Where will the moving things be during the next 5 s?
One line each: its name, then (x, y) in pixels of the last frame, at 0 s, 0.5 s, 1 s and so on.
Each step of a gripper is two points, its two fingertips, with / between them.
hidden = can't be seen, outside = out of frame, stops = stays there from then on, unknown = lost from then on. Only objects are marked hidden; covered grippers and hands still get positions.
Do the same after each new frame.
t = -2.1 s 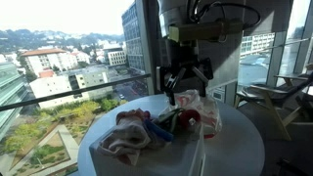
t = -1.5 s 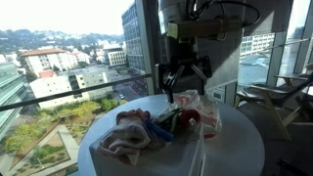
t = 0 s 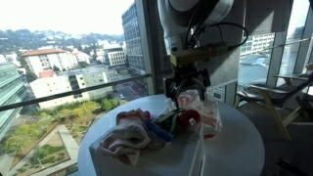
red plush radish with green leaves: (181, 119) (181, 119) (182, 120) (188, 108) (195, 96) (203, 88) (205, 94) (199, 103) (196, 111) (195, 113) (195, 114)
gripper: (201, 100)/(178, 107) (199, 111)/(178, 118) (198, 119)/(184, 125) (193, 119)/(189, 120) (202, 101)/(198, 101) (214, 88)/(210, 89) (218, 92)/(215, 93) (208, 99)/(205, 100) (199, 104)/(196, 105) (199, 104)/(187, 106) (203, 97)/(184, 100)

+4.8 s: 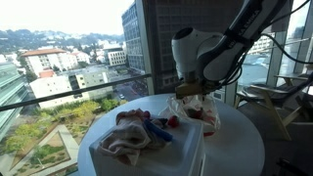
red toy strawberry: (173, 122) (173, 122) (173, 122) (173, 122) (173, 122) (176, 118) (183, 111) (190, 104) hidden hidden hidden
gripper: (202, 100)/(185, 103) (196, 92)/(176, 95) (181, 95)/(158, 99) (185, 107)/(164, 112) (187, 114)/(166, 118) (189, 117)/(170, 123) (185, 121)/(175, 123) (190, 108)/(180, 109) (203, 101)/(194, 102) (199, 105)/(191, 105) (197, 101)/(183, 100)

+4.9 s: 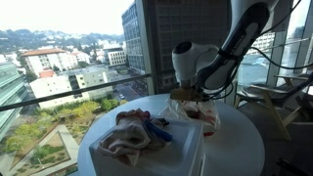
long blue block: (158, 131) (158, 131) (158, 131) (158, 131) (159, 130) (162, 129) (175, 116) (188, 103) (194, 98) (190, 102) hidden
gripper: (196, 103)/(184, 101) (199, 97)/(181, 97) (183, 99)/(160, 101) (172, 114)/(149, 119) (169, 123)/(149, 133) (166, 127)/(157, 133) (163, 119)/(161, 121) (181, 97)/(179, 98) (203, 97)/(200, 97) (199, 104)/(196, 104) (185, 105)/(180, 104)

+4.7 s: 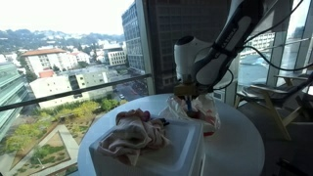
pale pink cloth: (132, 137) (132, 137) (132, 137) (132, 137) (132, 137) (133, 138) (133, 139) (133, 140) (134, 132) (141, 99) (154, 73)
gripper: (190, 103)/(188, 103) (189, 107)/(180, 106) (185, 93)/(167, 94) (166, 101)/(145, 103) (156, 110)/(134, 114) (151, 124)/(130, 131) (147, 132)/(136, 136) (141, 127)/(140, 127) (137, 104)/(136, 104) (135, 67)/(133, 66) (149, 27)/(147, 26)

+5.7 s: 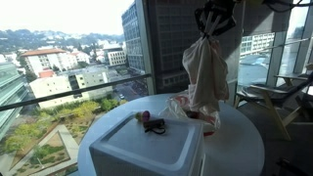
pale pink cloth: (207, 76) (206, 93) (204, 94) (199, 96) (195, 104) (194, 109) (192, 112) stops
gripper: (204, 44)/(202, 43) (204, 73)/(203, 72) (204, 70)/(203, 70) (194, 69)/(193, 69) (191, 86)/(190, 86) (190, 99)/(189, 99) (184, 102)/(183, 102) (184, 116)/(181, 115) (187, 105)/(174, 105) (179, 92)/(159, 92) (175, 102)/(155, 106)

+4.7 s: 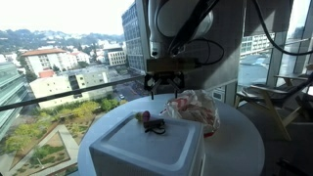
black adapter with cable: (154, 126) (154, 126) (154, 126) (152, 124) (153, 125) (152, 126) (164, 121) (185, 109) (195, 106) (194, 107) (191, 109)
gripper: (175, 97)/(154, 98) (176, 104)/(157, 111) (174, 109)/(161, 120) (167, 113)/(156, 126) (164, 115)/(154, 127) (159, 121)/(155, 126) (172, 116)/(169, 121) (194, 103)/(188, 106) (204, 102)/(198, 104) (200, 103)/(194, 104) (198, 109)/(193, 109)

